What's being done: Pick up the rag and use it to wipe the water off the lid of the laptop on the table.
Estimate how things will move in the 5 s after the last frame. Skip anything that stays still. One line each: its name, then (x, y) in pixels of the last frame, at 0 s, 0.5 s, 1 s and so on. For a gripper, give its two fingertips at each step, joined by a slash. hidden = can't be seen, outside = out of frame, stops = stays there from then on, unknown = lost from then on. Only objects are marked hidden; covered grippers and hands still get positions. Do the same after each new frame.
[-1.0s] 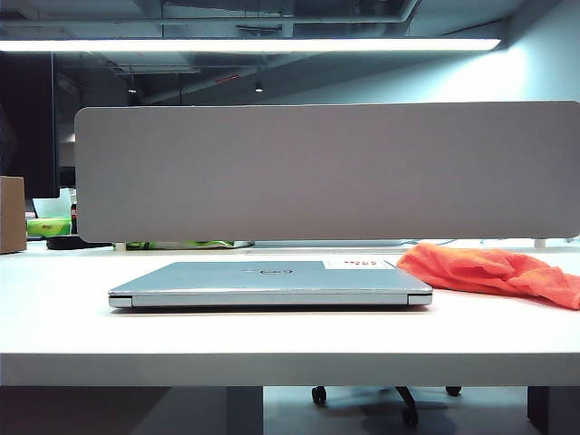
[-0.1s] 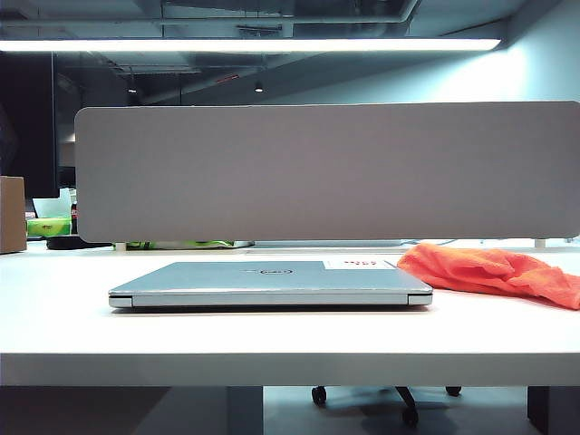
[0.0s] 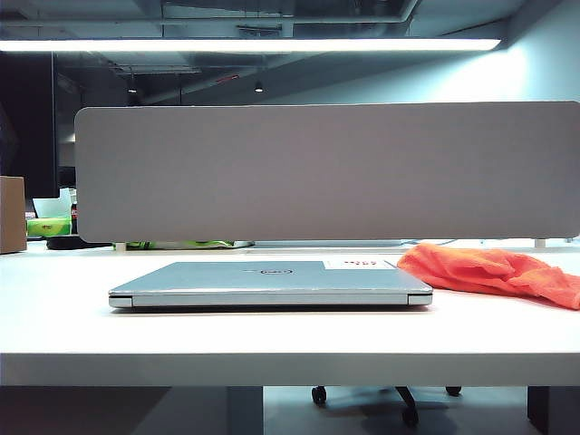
orange rag: (493, 274) (493, 274) (493, 274) (493, 274) (493, 274) (492, 273) (485, 272) (357, 190) (271, 243) (194, 253) (243, 253)
robot's left gripper: outside outside outside (16, 83)/(16, 83) (42, 42)/(42, 42) (48, 52)/(48, 52) (51, 52)/(51, 52) (51, 51)/(51, 51) (52, 45)/(52, 45) stops
robot's right gripper: outside outside outside (552, 21)/outside (468, 195)/(522, 197) (462, 272)/(516, 273) (459, 264)/(460, 264) (344, 132)/(345, 132) (255, 230)/(256, 230) (155, 240)/(156, 240) (264, 260)/(265, 260)

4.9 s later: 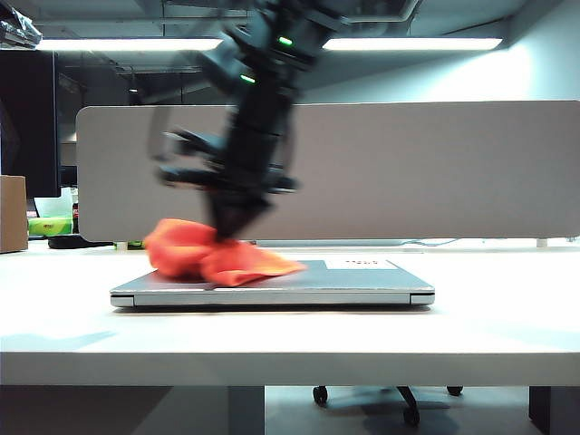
orange rag: (216, 255) (390, 246) (486, 194) (515, 252) (522, 266) stops
robot's left gripper: (51, 46)/(51, 46) (51, 46)/(51, 46) (51, 46)/(51, 46) (29, 60)/(29, 60) outside outside outside outside stops
robot's right gripper: (225, 253)/(226, 253) (416, 223)/(417, 222) (494, 144)/(495, 144) (506, 84)/(518, 81) outside outside outside outside outside outside outside

